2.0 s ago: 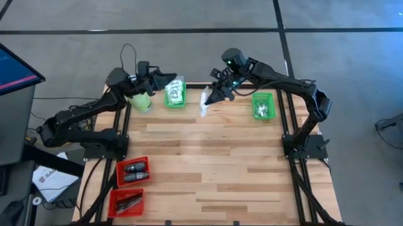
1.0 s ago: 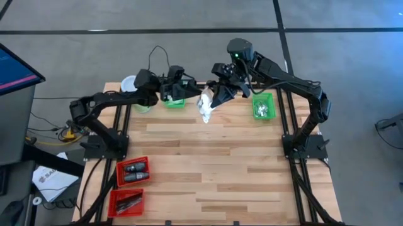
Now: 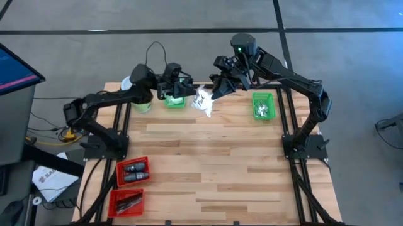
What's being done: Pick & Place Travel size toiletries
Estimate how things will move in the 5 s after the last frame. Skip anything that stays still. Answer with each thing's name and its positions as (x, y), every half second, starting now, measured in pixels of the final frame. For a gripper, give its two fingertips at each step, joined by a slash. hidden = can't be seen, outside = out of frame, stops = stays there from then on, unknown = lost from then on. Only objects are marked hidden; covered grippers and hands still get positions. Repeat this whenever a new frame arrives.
small white toiletry packet: (203, 101) (195, 84) (183, 99) (175, 95) (174, 95) (174, 95) (173, 96) hidden hidden (173, 96) hidden
robot's left gripper: (197, 94)/(197, 94) (189, 82)/(189, 82) (184, 95)/(184, 95) (175, 90)/(175, 90) (173, 95)/(173, 95) (176, 92)/(176, 92) (176, 90)/(176, 93) (184, 79)/(186, 82) (190, 96)/(191, 98) (178, 102)/(178, 102) (181, 100)/(181, 100)
robot's right gripper: (212, 98)/(211, 97) (223, 81)/(215, 79) (227, 88)/(220, 86) (226, 91)/(220, 88) (226, 91)/(220, 88) (225, 91)/(219, 88) (224, 94)/(219, 91) (226, 98)/(222, 95) (221, 103)/(220, 101) (217, 108)/(217, 108) (223, 101)/(223, 101)

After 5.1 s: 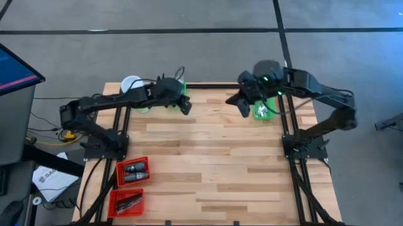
robot's left gripper: (188, 99)/(188, 99) (196, 101)/(196, 101) (196, 112)/(196, 112) (197, 116)/(197, 116) stops
robot's right gripper: (225, 102)/(225, 102) (243, 113)/(243, 113) (257, 121)/(257, 121) (257, 128)/(257, 128) (254, 130)/(254, 130) (253, 134)/(253, 134) (256, 129)/(256, 129) (253, 131)/(253, 131) (253, 133)/(253, 133) (251, 136)/(251, 136) (249, 140)/(249, 140)

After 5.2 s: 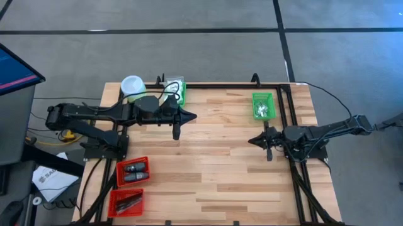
robot's left gripper: (197, 116)/(197, 116) (197, 116)/(197, 116) (197, 116)/(197, 116) (197, 116)/(197, 116) (197, 118)/(197, 118) (181, 126)/(181, 126) (167, 131)/(167, 131) (162, 141)/(162, 141) (162, 144)/(162, 144) (161, 153)/(161, 153) (160, 135)/(160, 135)
robot's right gripper: (248, 141)/(248, 141) (249, 138)/(249, 138) (254, 123)/(254, 123) (253, 128)/(253, 128) stops

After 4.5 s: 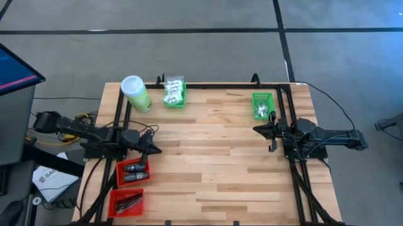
robot's left gripper: (161, 153)/(161, 153) (160, 135)/(160, 135) (159, 132)/(159, 132) (158, 137)/(158, 137) (160, 137)/(160, 137) (161, 139)/(161, 139) stops

